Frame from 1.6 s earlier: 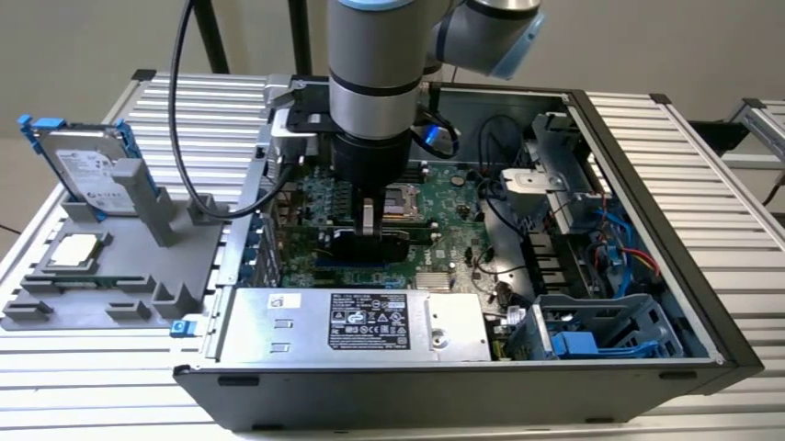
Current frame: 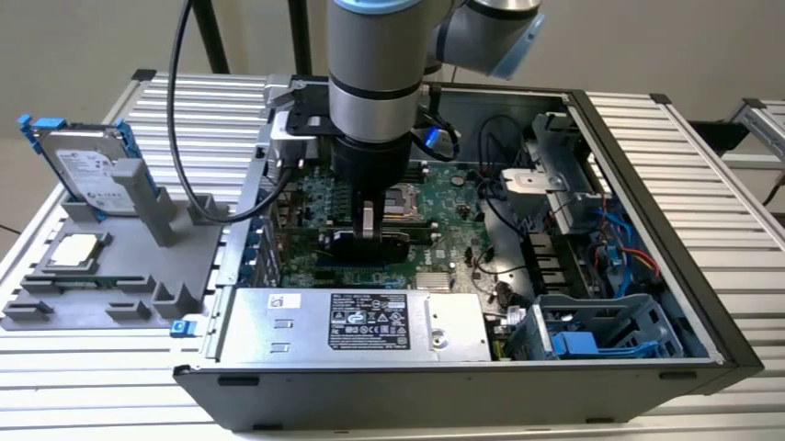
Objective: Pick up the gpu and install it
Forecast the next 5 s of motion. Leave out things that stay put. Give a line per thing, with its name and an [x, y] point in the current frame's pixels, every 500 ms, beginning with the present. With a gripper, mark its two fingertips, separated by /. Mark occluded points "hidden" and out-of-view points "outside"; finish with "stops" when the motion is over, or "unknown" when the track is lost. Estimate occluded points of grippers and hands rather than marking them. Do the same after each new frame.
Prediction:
gripper: [364, 245]/[364, 245] [364, 246]/[364, 246] [364, 247]/[364, 247] [363, 248]/[363, 248] [362, 248]/[362, 248] [361, 252]/[361, 252] [361, 252]/[361, 252] [362, 244]/[362, 258] [362, 220]/[362, 275] stops

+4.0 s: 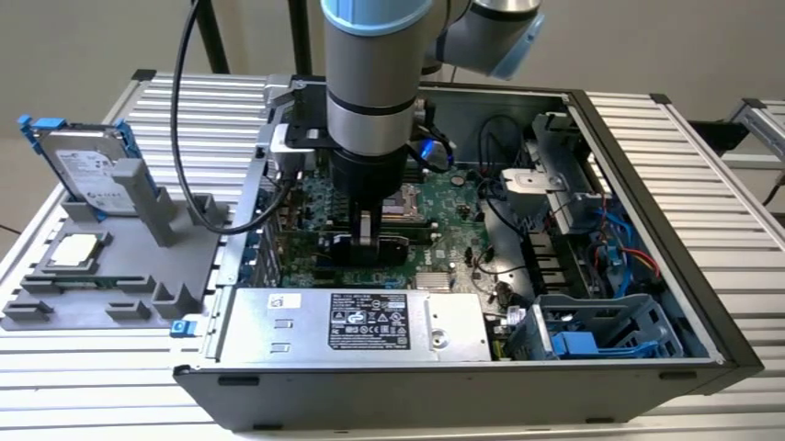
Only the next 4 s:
gripper: [362, 220]/[362, 275] [361, 220]/[362, 275] [362, 217]/[363, 273] [362, 207]/[363, 264] [363, 196]/[364, 253] [363, 228]/[363, 228] stops

